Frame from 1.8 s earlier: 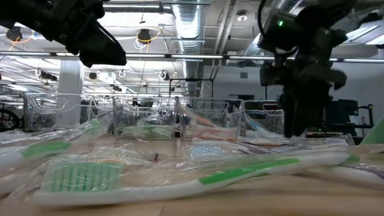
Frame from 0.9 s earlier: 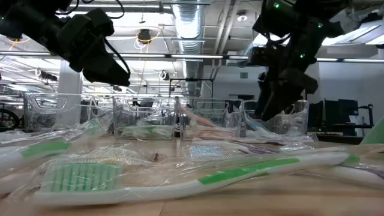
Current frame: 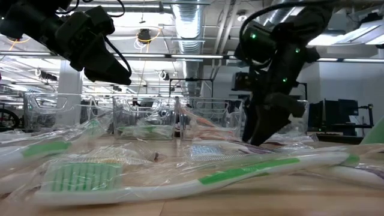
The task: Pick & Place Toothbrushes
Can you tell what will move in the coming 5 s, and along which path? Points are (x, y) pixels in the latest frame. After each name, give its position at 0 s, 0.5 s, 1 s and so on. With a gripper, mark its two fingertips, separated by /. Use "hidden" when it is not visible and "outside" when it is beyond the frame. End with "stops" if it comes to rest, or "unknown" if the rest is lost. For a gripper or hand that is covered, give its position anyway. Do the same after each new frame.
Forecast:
robot's left gripper: (130, 83)/(129, 77) (130, 82)/(128, 76) (130, 82)/(128, 76) (130, 82)/(128, 76) (127, 82)/(122, 74) (126, 82)/(122, 71) (130, 75)/(126, 64) (131, 73)/(127, 62) (129, 69)/(122, 56) (123, 80)/(115, 69) (120, 80)/(109, 69)
robot's right gripper: (256, 151)/(247, 145) (254, 151)/(247, 146) (256, 151)/(247, 147) (257, 149)/(251, 149) (253, 131)/(249, 142) (262, 119)/(248, 132) (273, 144)/(269, 141) (230, 58)/(224, 81) (211, 106)/(217, 114) (210, 118)/(223, 128) (211, 117)/(227, 129)

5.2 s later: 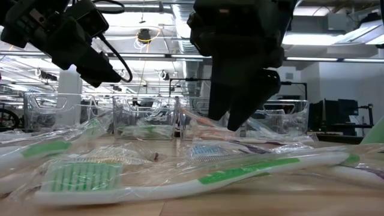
purple and white wrapped toothbrush: (277, 155) (277, 155) (278, 156) (225, 93) (171, 30) (144, 3) (129, 9) (130, 14) (125, 19) (110, 26) (80, 37)
robot's left gripper: (119, 79)/(107, 68) (119, 79)/(107, 68) (111, 87)/(97, 77) (103, 102)/(90, 91) (125, 66)/(113, 56) outside outside outside (136, 6)/(136, 5) (120, 12)/(120, 11) (90, 45)/(90, 45)
robot's right gripper: (212, 118)/(230, 129) (210, 136)/(228, 143) (202, 157)/(216, 159) (186, 132)/(187, 132) outside outside outside outside outside outside (262, 24)/(272, 20)

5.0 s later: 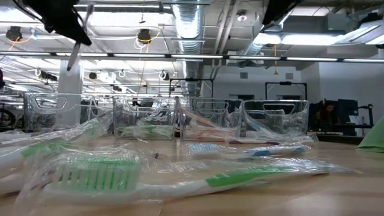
purple and white wrapped toothbrush: (80, 37) (85, 80) (84, 93) (84, 106) (83, 119) stops
blue and white wrapped toothbrush: (247, 151) (247, 151) (247, 151) (247, 151) (247, 151) (247, 151) (247, 151) (252, 152) (256, 99) (264, 45) (279, 46)
robot's left gripper: (90, 45)/(90, 45) (90, 87)/(91, 87) (85, 100)/(89, 99) (92, 84)/(97, 82) (128, 45)/(129, 38) (140, 43)/(136, 34) (140, 43)/(132, 33) (134, 40)/(120, 27) (132, 41)/(115, 30) (128, 36)/(110, 22) (128, 56)/(111, 47)
robot's right gripper: (262, 24)/(272, 20) (264, 39)/(273, 38) (269, 32)/(276, 33) (274, 41)/(270, 37) (299, 83)/(271, 82) (296, 130)/(265, 128) (291, 179)/(266, 166) (264, 167)/(260, 165) (265, 127)/(265, 126) (266, 40)/(266, 40) (278, 47)/(279, 47)

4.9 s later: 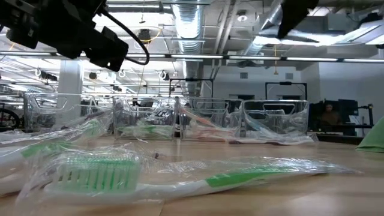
blue and white wrapped toothbrush: (281, 37) (273, 82) (271, 110) (270, 127) stops
robot's left gripper: (125, 53)/(107, 43) (138, 63)/(125, 56) (138, 63)/(125, 56) (138, 65)/(125, 58) (128, 83)/(116, 77) (115, 68)/(97, 59) (82, 48)/(65, 39) outside outside outside outside
robot's right gripper: (277, 38)/(277, 38) (262, 79)/(262, 79) (265, 110)/(270, 109) (260, 82)/(264, 84) (283, 64)/(269, 73) (278, 88)/(252, 93) (286, 130)/(258, 130) (276, 125)/(250, 125) (274, 125)/(248, 125) (266, 118)/(242, 119) (258, 110)/(235, 112)

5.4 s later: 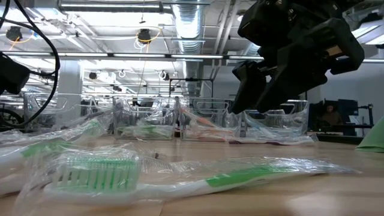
purple and white wrapped toothbrush: (12, 137) (10, 136) (17, 97) (40, 94) (63, 90) (77, 92) (77, 102) (78, 113) (78, 119) stops
robot's left gripper: outside outside outside (73, 57)/(73, 57) (87, 64)/(87, 64) (80, 88)/(81, 89) (79, 90)/(83, 92) (109, 50)/(111, 43) (108, 57)/(106, 47) (101, 45)/(91, 31) (81, 8)/outside
robot's right gripper: (258, 110)/(235, 112) (248, 99)/(230, 107) (242, 91)/(224, 100) (231, 112)/(214, 122) (229, 106)/(210, 120) (232, 107)/(212, 120) (233, 108)/(212, 121) (227, 110)/(210, 122) (233, 97)/(218, 113) outside/(214, 15) outside

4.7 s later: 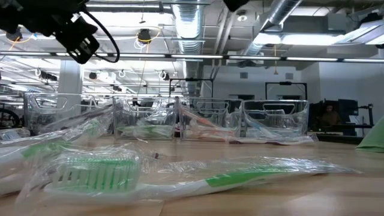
green and white wrapped toothbrush: (190, 181) (190, 181) (201, 181) (213, 181) (223, 107) (216, 61) (183, 60) (161, 69) (156, 85) (151, 108) (147, 127)
green and white wrapped toothbrush: (46, 148) (46, 148) (46, 148) (46, 148) (54, 157) (59, 163) stops
robot's left gripper: (95, 31)/(81, 13) (77, 15)/outside (89, 6)/outside (87, 31)/(67, 9) (85, 63)/(65, 45) (86, 57)/(64, 42) (88, 42)/(64, 30) (85, 49)/(62, 37) (78, 49)/(54, 31) (74, 47)/(49, 28) (74, 47)/(49, 29)
robot's right gripper: outside outside/(213, 44) outside/(222, 206) outside (241, 112)/(241, 112) (197, 53)/(197, 53) (167, 61)/(167, 61) (149, 60)/(149, 60) (150, 81)/(150, 81) (147, 87)/(152, 89) (159, 70)/(169, 74)

